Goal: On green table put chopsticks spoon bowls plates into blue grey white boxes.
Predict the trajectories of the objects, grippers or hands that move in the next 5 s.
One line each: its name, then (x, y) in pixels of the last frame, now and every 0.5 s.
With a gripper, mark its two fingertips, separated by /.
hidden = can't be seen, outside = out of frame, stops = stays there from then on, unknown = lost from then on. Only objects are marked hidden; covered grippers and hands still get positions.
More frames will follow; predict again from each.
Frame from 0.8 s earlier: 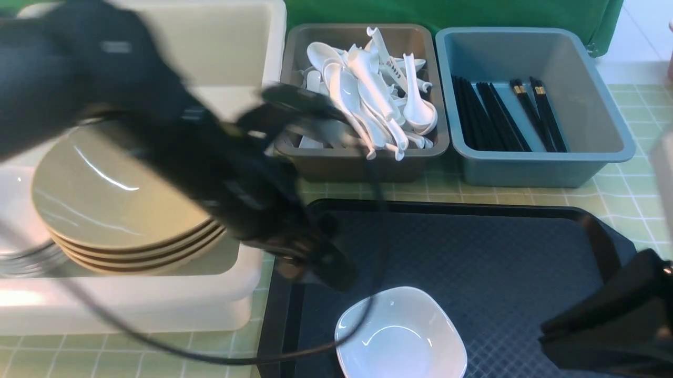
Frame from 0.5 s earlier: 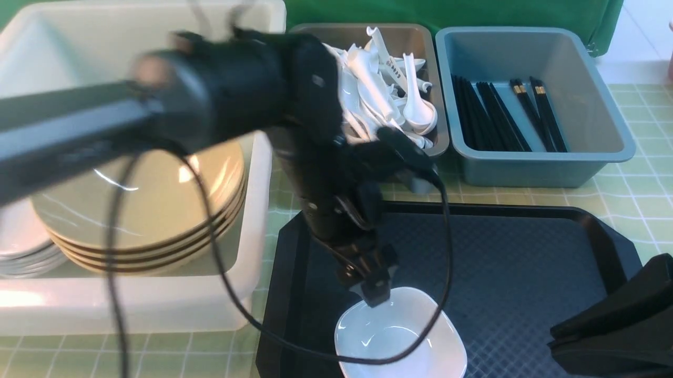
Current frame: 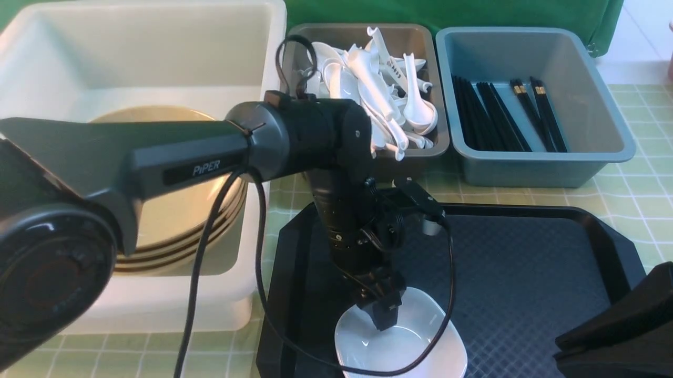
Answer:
small white bowl: (401, 337) (359, 227) (246, 120) hidden (0, 171) (0, 205) stops
robot's left gripper: (381, 302)/(394, 330) (390, 277)/(390, 277) (218, 87)/(219, 87) outside outside outside outside (142, 166)/(174, 169) (98, 340)/(98, 340) outside outside
robot's right gripper: (559, 323)/(560, 311) (556, 317)/(558, 302) (497, 233)/(499, 218) (243, 266)/(246, 248) (237, 290)/(240, 271) (239, 293)/(243, 274) (293, 218)/(297, 201) (668, 72)/outside outside outside outside

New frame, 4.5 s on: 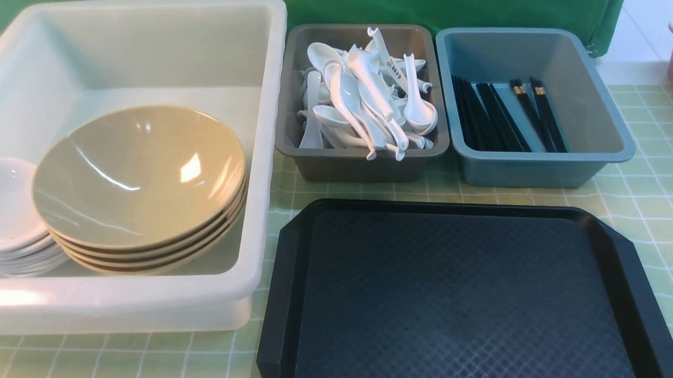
robot's left gripper: outside outside (34, 306)/(34, 306) (59, 345)/(59, 345) (70, 345)/(70, 345) stops

